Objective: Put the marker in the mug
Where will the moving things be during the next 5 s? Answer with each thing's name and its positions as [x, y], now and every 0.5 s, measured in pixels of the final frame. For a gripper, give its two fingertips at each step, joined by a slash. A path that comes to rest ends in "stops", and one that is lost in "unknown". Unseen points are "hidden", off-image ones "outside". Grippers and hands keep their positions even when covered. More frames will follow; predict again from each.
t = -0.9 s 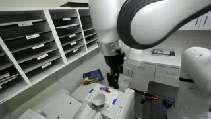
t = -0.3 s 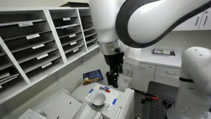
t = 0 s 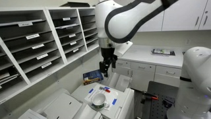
marker with red cap: [105, 90] [105, 90] [105, 90] [105, 90] [105, 90] [105, 90] [105, 89] [104, 89] [105, 88] [106, 84] [106, 82]
gripper: [113, 68]/[106, 77] [108, 72]/[102, 78] [108, 72]/[102, 78] [109, 74]/[103, 79] [110, 81]/[105, 87] [106, 82]/[101, 87] [104, 86]/[101, 89] [103, 87]/[102, 88] [100, 84]/[99, 86] [103, 80]/[103, 82] [102, 81]/[102, 82]

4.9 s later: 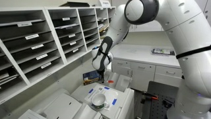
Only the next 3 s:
marker with red cap: [107, 82] [100, 87] [97, 91] [96, 96] [97, 101] stops
gripper: [103, 81]/[103, 82] [96, 85]/[96, 87] [93, 90]/[94, 91] [94, 96]/[95, 97] [92, 97]/[94, 99] [93, 91]/[97, 95] [98, 82]/[101, 87]

